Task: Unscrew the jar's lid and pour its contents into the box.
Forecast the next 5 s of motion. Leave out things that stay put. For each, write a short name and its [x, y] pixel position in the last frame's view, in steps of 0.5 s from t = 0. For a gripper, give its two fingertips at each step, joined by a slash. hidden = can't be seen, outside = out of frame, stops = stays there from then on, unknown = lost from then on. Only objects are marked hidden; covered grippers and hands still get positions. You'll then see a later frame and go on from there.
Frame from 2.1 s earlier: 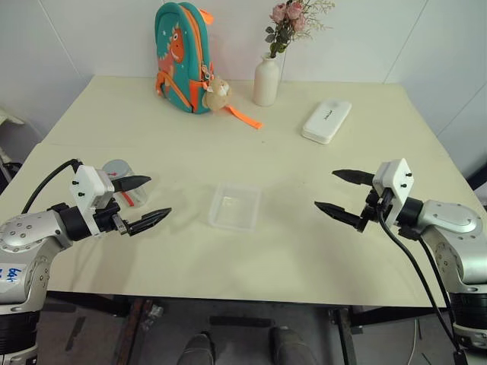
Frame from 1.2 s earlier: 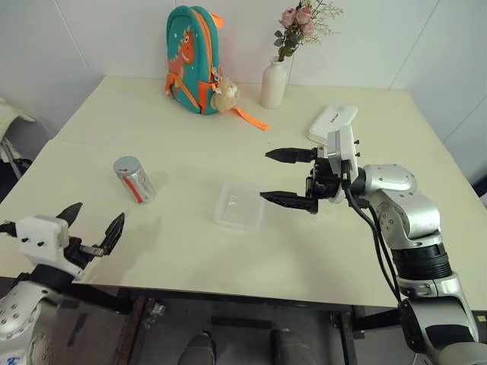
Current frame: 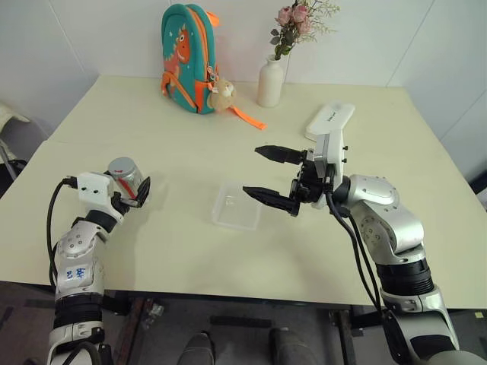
silver jar with red stripe: [129, 182] [132, 182] [163, 175] [203, 177] [218, 183] [218, 181] [224, 184] [226, 188] [219, 186] [217, 183] [218, 182]
grey lid with red arrow: [122, 167] [125, 167] [156, 158] [200, 156] [216, 161] [217, 159] [222, 163] [226, 168] [218, 165] [215, 162] [217, 162]
left gripper: [107, 172]/[149, 176] [113, 173]/[147, 176] [155, 168]/[178, 175] [208, 168]/[219, 183] [222, 171]/[231, 188] [222, 169]/[231, 187] [227, 172]/[236, 191] [229, 176]/[238, 197] [223, 174]/[231, 195] [221, 171]/[229, 191] [222, 170]/[231, 191]
right gripper: [254, 149]/[243, 188] [256, 150]/[243, 188] [249, 136]/[233, 169] [232, 124]/[212, 151] [220, 139]/[202, 164] [215, 144]/[200, 167] [217, 148]/[210, 172] [220, 153]/[219, 182] [223, 147]/[220, 178] [212, 143]/[205, 175] [225, 142]/[218, 172]

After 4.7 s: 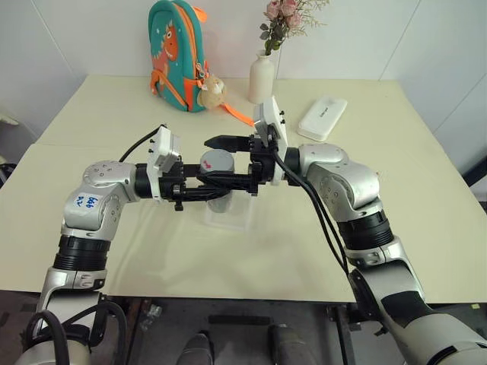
right gripper: [204, 144]/[196, 176] [240, 141]/[232, 170] [244, 139]/[238, 168] [211, 141]/[207, 174] [205, 142]/[200, 175] [246, 134]/[241, 161] [232, 137]/[227, 167] [204, 139]/[199, 171] [246, 129]/[240, 158] [231, 129]/[228, 158] [212, 135]/[209, 165]

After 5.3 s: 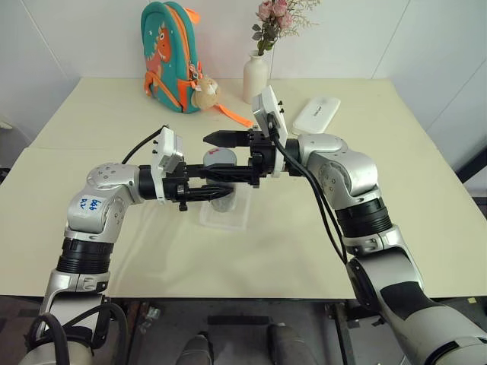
silver jar with red stripe: [221, 182] [221, 182] [220, 182] [220, 181] [220, 180] [218, 179] [216, 178] [209, 174] [191, 160] [186, 153] [190, 140]
grey lid with red arrow: [220, 159] [219, 159] [218, 160] [218, 158] [215, 125] [264, 157] [312, 189] [330, 201] hidden [332, 201] hidden
left gripper: [225, 170]/[234, 190] [225, 170]/[234, 189] [224, 170]/[233, 189] [223, 170]/[233, 189] [224, 169]/[233, 189] [222, 168]/[231, 187] [220, 168]/[230, 186] [214, 163]/[223, 181] [195, 150]/[205, 167] [194, 139]/[203, 159] [193, 127]/[204, 140]
right gripper: [202, 139]/[199, 170] [219, 141]/[214, 172] [213, 143]/[212, 175] [208, 140]/[205, 170] [204, 117]/[201, 131] [261, 147]/[249, 159] [318, 177]/[298, 188] [328, 171]/[308, 188] [286, 161]/[277, 197] [285, 167]/[272, 197] [281, 163]/[268, 190]

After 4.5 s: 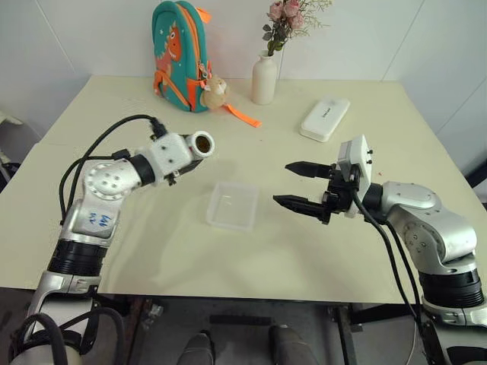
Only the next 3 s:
silver jar with red stripe: [186, 153] [190, 140] [193, 126] [165, 136] [120, 154] [133, 163] [135, 163]
left gripper: [194, 139]/[203, 159] [193, 127]/[204, 140] [191, 115]/[204, 122] [162, 120]/[178, 134] [102, 148]/[131, 148] [116, 163]/[145, 164] [97, 195]/[130, 207]
right gripper: [285, 167]/[272, 197] [281, 163]/[268, 190] [278, 159]/[263, 184] [283, 160]/[269, 185] [299, 159]/[285, 192] [298, 167]/[282, 199] [298, 179]/[283, 210]

